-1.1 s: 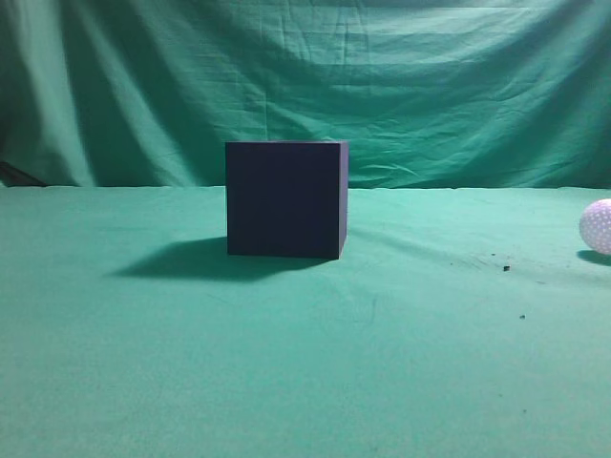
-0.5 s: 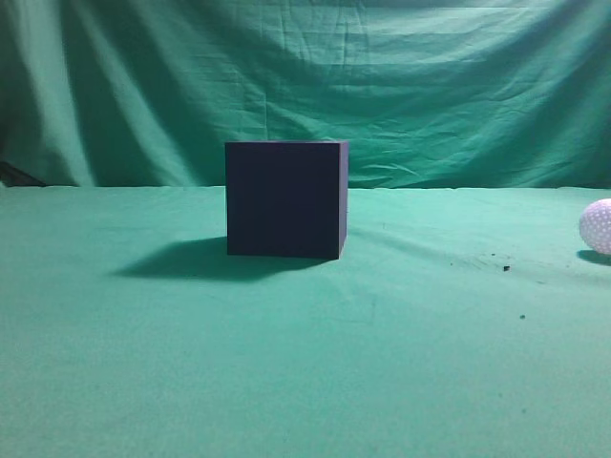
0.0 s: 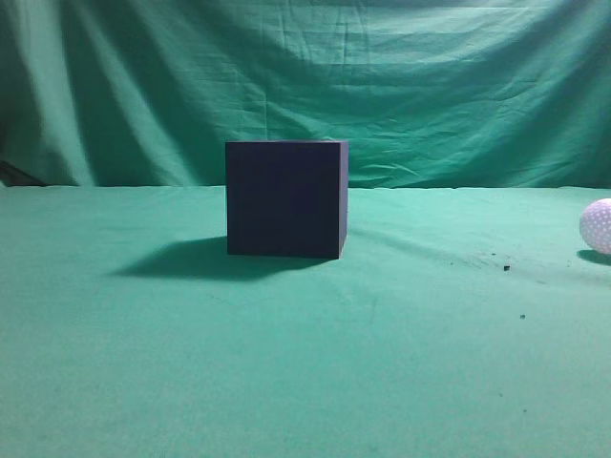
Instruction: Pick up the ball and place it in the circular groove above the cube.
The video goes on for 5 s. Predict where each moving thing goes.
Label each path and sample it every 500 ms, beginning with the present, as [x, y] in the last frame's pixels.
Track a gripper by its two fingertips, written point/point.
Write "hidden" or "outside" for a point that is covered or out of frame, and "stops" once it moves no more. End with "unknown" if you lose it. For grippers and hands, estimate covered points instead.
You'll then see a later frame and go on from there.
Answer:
white dimpled ball: [606, 227] [606, 227] [606, 227] [606, 227] [606, 227] [586, 200] [530, 124] [366, 81] [304, 95] [298, 119] [292, 141]
robot's right gripper: outside outside outside outside [588, 192]/outside [578, 246]/outside [522, 157]/[560, 155] [298, 62]/[334, 68] [279, 115]/[313, 117] [263, 101]/[321, 105] outside

